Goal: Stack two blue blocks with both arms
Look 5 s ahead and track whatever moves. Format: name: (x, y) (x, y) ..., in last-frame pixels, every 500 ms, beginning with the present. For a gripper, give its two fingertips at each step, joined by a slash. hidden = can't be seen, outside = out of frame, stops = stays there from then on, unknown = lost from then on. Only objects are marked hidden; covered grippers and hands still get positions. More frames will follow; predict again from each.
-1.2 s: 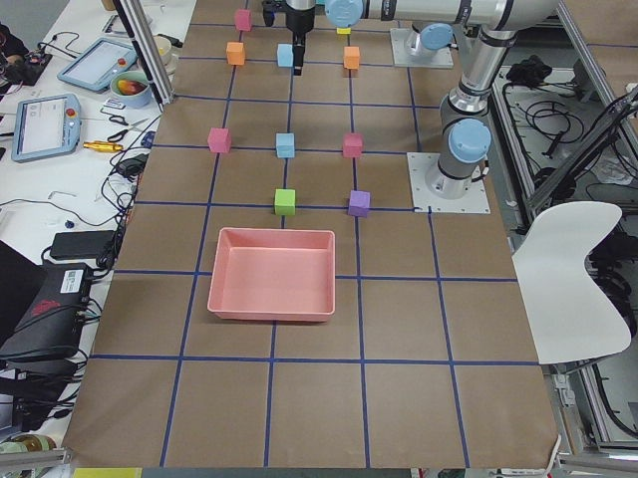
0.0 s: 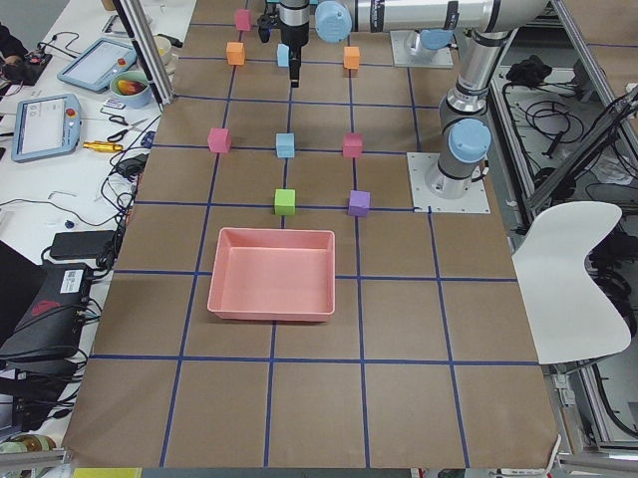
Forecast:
light blue block: (285, 145) (285, 145) (285, 145) (285, 145) (285, 145) (285, 145) (284, 142) (284, 138) (285, 130) (288, 120) (291, 110)
light blue block: (285, 55) hidden hidden hidden hidden (285, 55) hidden hidden hidden hidden (289, 97)
left gripper: outside outside (283, 42)/(283, 31) (283, 45)/(283, 34) (282, 51)/(282, 41) (281, 57)/(281, 47) (282, 63)/(282, 54) (284, 70)/(284, 61) (284, 74)/(284, 64) (282, 76)/(282, 65) (280, 79)/(280, 66)
right gripper: (294, 87)/(295, 73) (291, 111)/(292, 96) (288, 135)/(289, 120) (287, 147)/(287, 133) (286, 149)/(286, 136) (285, 151)/(285, 139) (285, 148)/(285, 136) (284, 143)/(284, 132) (286, 135)/(286, 124) (289, 125)/(289, 114) (292, 115)/(292, 104)

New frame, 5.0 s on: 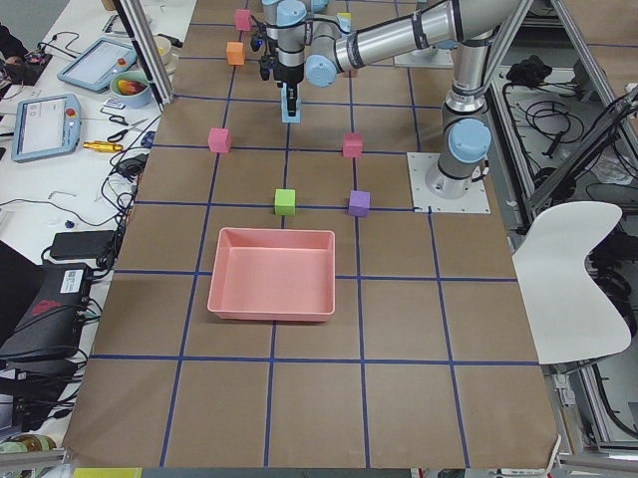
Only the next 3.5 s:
light blue block: (291, 111) (292, 98) (292, 86) stops
right gripper: (292, 116)/(292, 105) (293, 103)/(293, 93) (294, 91)/(294, 81) (291, 86)/(291, 76) (292, 90)/(292, 77) (288, 87)/(289, 74) (283, 84)/(284, 71) (279, 87)/(280, 73)

